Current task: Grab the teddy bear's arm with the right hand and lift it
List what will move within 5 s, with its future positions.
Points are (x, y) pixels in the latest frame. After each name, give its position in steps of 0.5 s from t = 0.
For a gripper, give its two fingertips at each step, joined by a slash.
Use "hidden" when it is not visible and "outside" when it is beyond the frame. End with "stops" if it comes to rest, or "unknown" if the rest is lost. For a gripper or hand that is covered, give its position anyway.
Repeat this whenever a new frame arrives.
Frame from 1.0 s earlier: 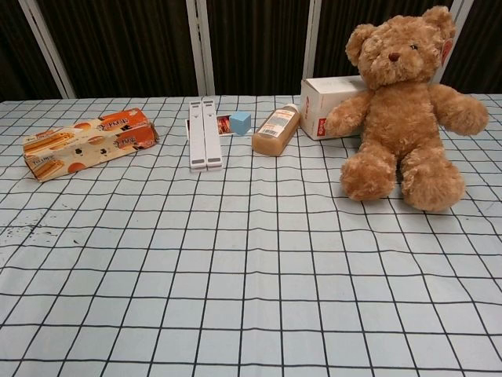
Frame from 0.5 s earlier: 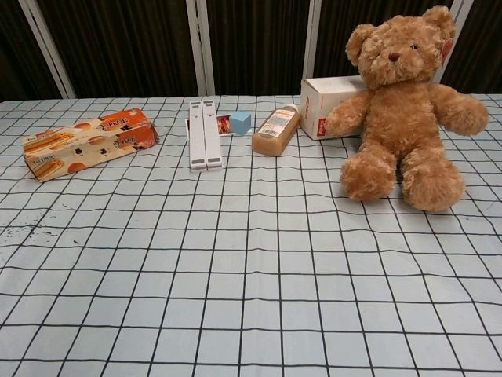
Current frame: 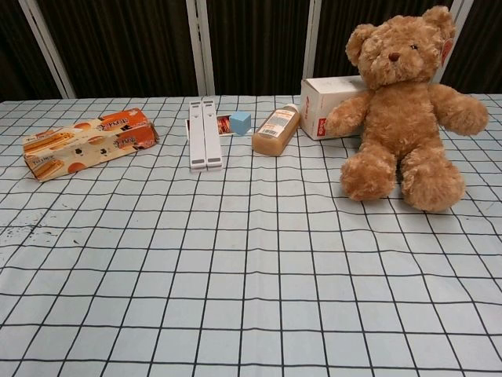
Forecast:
black gripper with orange tips: outside outside (485, 124)/(474, 114) (466, 116)/(462, 108) (454, 119)/(453, 109) (446, 124)/(448, 113) (450, 118)/(452, 109) (443, 125)/(446, 115) (444, 122)/(446, 112) (450, 125)/(452, 113) (448, 133)/(450, 112)

